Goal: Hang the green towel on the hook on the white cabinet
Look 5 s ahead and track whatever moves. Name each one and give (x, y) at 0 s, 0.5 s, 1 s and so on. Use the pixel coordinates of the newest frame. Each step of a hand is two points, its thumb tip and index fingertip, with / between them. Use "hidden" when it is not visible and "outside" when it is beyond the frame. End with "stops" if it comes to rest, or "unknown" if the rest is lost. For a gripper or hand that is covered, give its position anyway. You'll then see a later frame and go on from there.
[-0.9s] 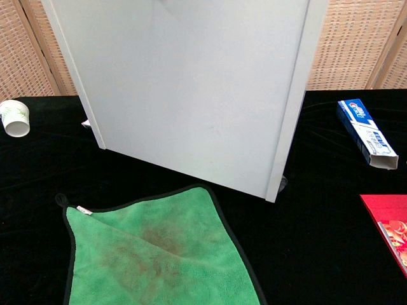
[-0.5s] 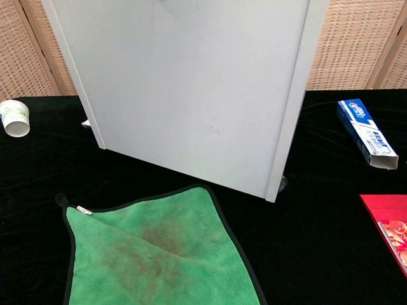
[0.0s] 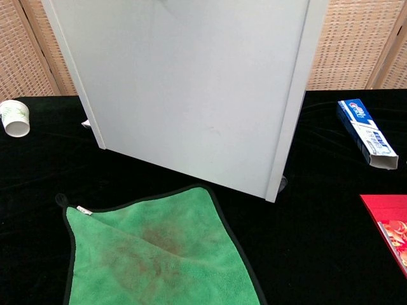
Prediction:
stained green towel: (159, 262) (159, 262) (159, 262) (159, 262) (160, 261) (162, 249) (173, 206) (181, 182) (188, 182) (177, 183) (177, 183)
silver and black robot hand: outside outside (29, 239)/(53, 202) (63, 240)/(90, 204) (83, 219)/(96, 205) (105, 166)/(116, 161) (125, 100)/(137, 97) (141, 64)/(153, 63) (150, 58)/(164, 57) (141, 62)/(153, 60) (141, 62)/(153, 60)

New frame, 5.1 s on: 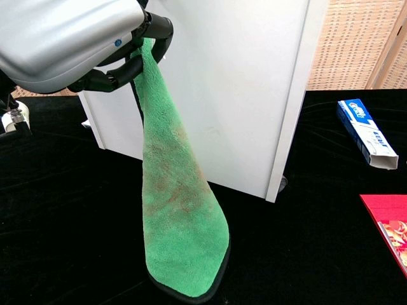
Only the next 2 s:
silver and black robot hand: (141, 62)/(153, 60) (139, 62)/(151, 60) (130, 70)/(141, 70) (102, 90)/(127, 20) (39, 65)/(60, 0)

